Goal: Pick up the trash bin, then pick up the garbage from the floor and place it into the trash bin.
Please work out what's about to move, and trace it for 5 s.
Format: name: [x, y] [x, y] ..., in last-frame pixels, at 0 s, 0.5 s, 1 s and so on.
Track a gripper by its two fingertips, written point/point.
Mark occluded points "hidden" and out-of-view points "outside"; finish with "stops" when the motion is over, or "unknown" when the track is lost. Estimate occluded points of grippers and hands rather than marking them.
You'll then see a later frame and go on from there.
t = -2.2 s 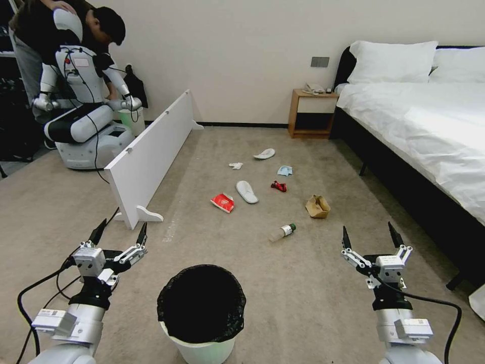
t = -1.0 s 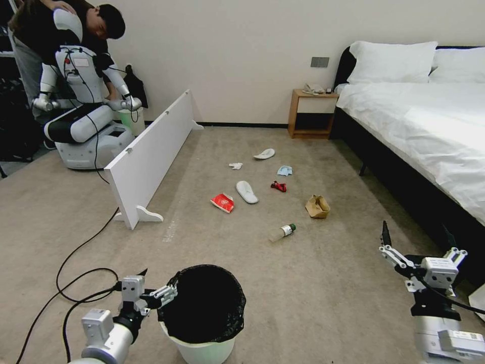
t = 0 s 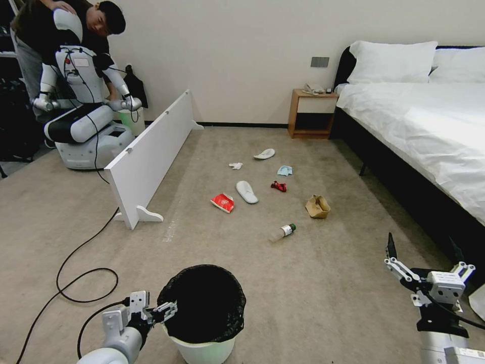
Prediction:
trash bin with black liner: [202, 315] [202, 315] [202, 315] [202, 316] [195, 307] [180, 290] [158, 287] [146, 284] [141, 287] [146, 293] [145, 289]
plastic bottle with green cap: [283, 233] [283, 233] [283, 233] [284, 234] [284, 234] [283, 233] [283, 233] [283, 233] [283, 234] [283, 239] [287, 250]
brown paper bag: [318, 207] [318, 207] [318, 207] [319, 208] [319, 208] [318, 207] [318, 207] [318, 207] [318, 208] [320, 212] [325, 220]
robot's left gripper: [146, 304]/[177, 299] [151, 303]/[179, 298] [162, 303]/[174, 301] [171, 308]/[172, 307] [166, 307]/[167, 307] [137, 277]/[138, 276] [111, 272]/[112, 272] [100, 274]/[102, 274] [98, 283]/[99, 282] stops
robot's right gripper: [448, 240]/[391, 237] [445, 243]/[389, 240] [449, 242]/[391, 239] [450, 243]/[391, 240] [451, 242]/[392, 240] [443, 253]/[388, 252] [436, 260]/[384, 259] [432, 259]/[380, 259] [427, 259]/[376, 259] [420, 259]/[370, 261] [416, 260]/[368, 262]

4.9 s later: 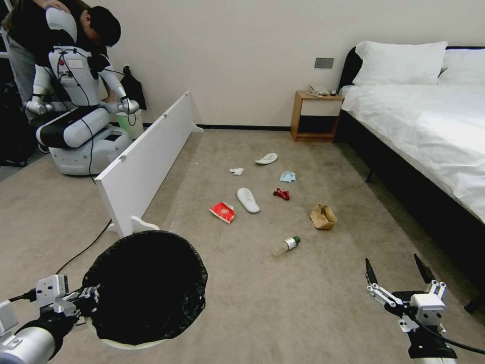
trash bin with black liner: [145, 290] [145, 287] [144, 286] [139, 284] [136, 283] [136, 284] [136, 284] [134, 287] [128, 290] [125, 291] [129, 293]
plastic bottle with green cap: [286, 246] [291, 264] [296, 288] [303, 322] [311, 356] stops
brown paper bag: [324, 218] [330, 231] [339, 248] [350, 272] [362, 297] stops
robot's left gripper: [100, 283]/[102, 283] [101, 281]/[102, 281] [104, 281]/[105, 280] [95, 280]/[96, 279] [91, 279]/[92, 279] [91, 280]/[92, 279] [91, 281]/[92, 280] [88, 284]/[90, 283] [82, 286]/[84, 286] [79, 287]/[80, 286] [82, 289]/[84, 288]
robot's right gripper: [417, 260]/[368, 263] [418, 259]/[369, 262] [420, 259]/[371, 261] [419, 259]/[370, 261] [421, 256]/[372, 259] [421, 258]/[371, 260] [420, 259]/[371, 262] [394, 276]/[353, 276] [366, 316]/[332, 319] [355, 329]/[329, 347] [341, 344]/[312, 347]

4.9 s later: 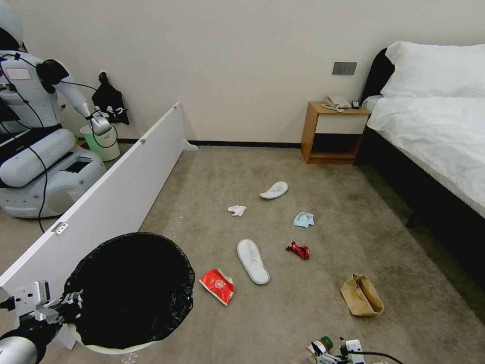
trash bin with black liner: [129, 293] [129, 294] [130, 293] [130, 293] [129, 294] [128, 294] [127, 293] [129, 293] [130, 293] [134, 295] [159, 301]
plastic bottle with green cap: [311, 355] [311, 355] [311, 355] [311, 355] [311, 355] [311, 355] [311, 355] [311, 355] [314, 358] [324, 349] [351, 281]
robot's left gripper: [83, 288]/[84, 288] [82, 289]/[84, 289] [85, 288]/[86, 287] [84, 288]/[85, 288] [83, 289]/[85, 289] [81, 290]/[82, 290] [80, 290]/[82, 289] [83, 288]/[84, 288] [85, 289]/[86, 288] [86, 290]/[87, 289] [109, 294]/[110, 293]
robot's right gripper: [343, 342]/[313, 346] [347, 361]/[316, 354] outside/[312, 352] [331, 363]/[306, 343] [330, 363]/[306, 343] [330, 359]/[307, 338] [327, 360]/[304, 339] [329, 359]/[311, 341] [327, 358]/[317, 348] [334, 356]/[323, 346] [363, 278]/[352, 272]

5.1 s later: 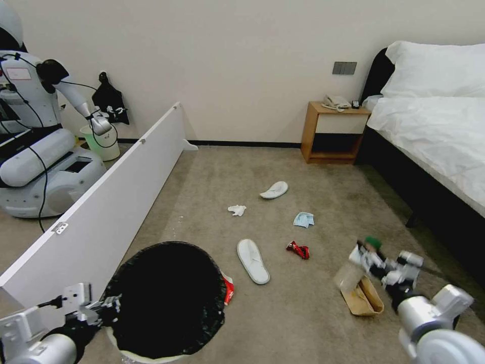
trash bin with black liner: [164, 302] [162, 305] [160, 309] [155, 309] [149, 307] [146, 308] [146, 310] [145, 309] [145, 303] [139, 298] [123, 292]
plastic bottle with green cap: [357, 265] [305, 225] [253, 186] [209, 189] [169, 220] [147, 251] [149, 281] [154, 332] [153, 329] [146, 325] [129, 320]
robot's left gripper: [121, 293]/[123, 292] [137, 291]/[138, 290] [126, 301]/[127, 301] [102, 300]/[103, 300] [101, 299]/[102, 298] [102, 298]/[103, 298] [102, 304]/[103, 303] [101, 306]/[102, 306] [102, 303]/[103, 302] [98, 290]/[99, 289] [77, 290]/[78, 290]
robot's right gripper: [372, 251]/[360, 245] [370, 175]/[358, 174] [273, 143]/[263, 149] [203, 151]/[192, 161] [163, 184]/[152, 198] [141, 217]/[130, 235] [145, 240]/[135, 258] [157, 232]/[137, 274] [159, 216]/[138, 257] [287, 177]/[260, 185] [361, 242]/[327, 248]

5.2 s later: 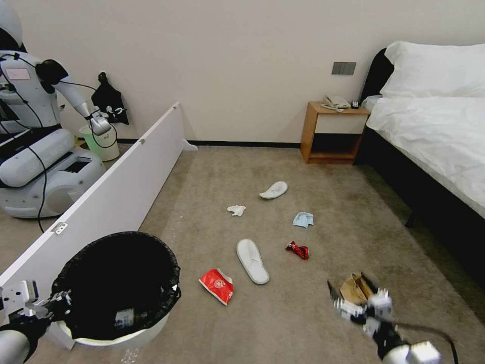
trash bin with black liner: [116, 290] [117, 289] [117, 288] [118, 287] [118, 286] [119, 285] [120, 285] [122, 282] [123, 281] [120, 284] [121, 286]
plastic bottle with green cap: [122, 318] [123, 317] [124, 316] [125, 315] [126, 314] [127, 313] [127, 312] [130, 310] [130, 308] [128, 312] [129, 314]
brown paper bag: [362, 296] [364, 301] [365, 307] [368, 313] [373, 324] [378, 333] [380, 337] stops
robot's left gripper: [69, 290]/[70, 290] [65, 289]/[66, 288] [70, 286]/[71, 285] [73, 287]/[74, 286] [73, 286]/[74, 285] [74, 285]/[76, 285] [74, 285]/[76, 284] [79, 280]/[80, 279] [79, 280]/[80, 279] [77, 284]/[78, 283] [78, 285]/[79, 284]
robot's right gripper: [362, 284]/[328, 292] [343, 306]/[312, 315] [343, 309]/[311, 317] [344, 310]/[311, 318] [343, 311]/[311, 319] [343, 313]/[311, 321] [358, 318]/[325, 325] [449, 342]/[407, 346] [447, 362]/[410, 362] outside/[396, 363] [422, 352]/[390, 348]

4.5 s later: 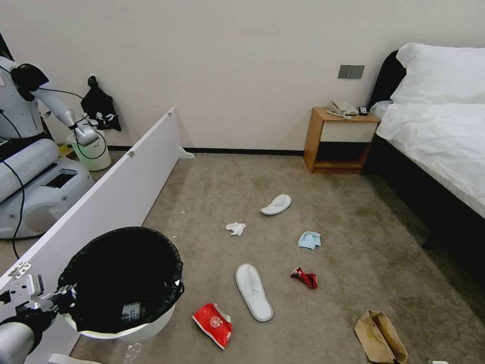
trash bin with black liner: [120, 284] [121, 286] [122, 288] [123, 289] [129, 291] [140, 297] [151, 303] [155, 307] [152, 308] [140, 301] [137, 295]
plastic bottle with green cap: [128, 312] [129, 314] [129, 316] [130, 317] [134, 319] [144, 324] [154, 329] [155, 335] [152, 337] [141, 328] [139, 322]
brown paper bag: [380, 337] [380, 337] [380, 337] [382, 342] [382, 327] [382, 283] [371, 234] [297, 196] [218, 178] [140, 215] [133, 251]
robot's left gripper: [77, 284]/[78, 283] [78, 285]/[79, 284] [77, 287]/[78, 287] [78, 288]/[79, 288] [81, 288]/[82, 287] [93, 286]/[94, 286] [109, 294]/[110, 294] [115, 302]/[116, 302] [107, 301]/[108, 300] [96, 296]/[97, 295] [91, 289]/[92, 289]
robot's right gripper: outside/[396, 363] [422, 352]/[390, 348] [407, 353]/[377, 347] [402, 358]/[386, 354] [399, 350]/[398, 350] [412, 309]/[412, 309] [391, 226]/[390, 226] [322, 173]/[322, 173] [228, 158]/[228, 158] [156, 181]/[156, 181] [151, 231]/[151, 231]

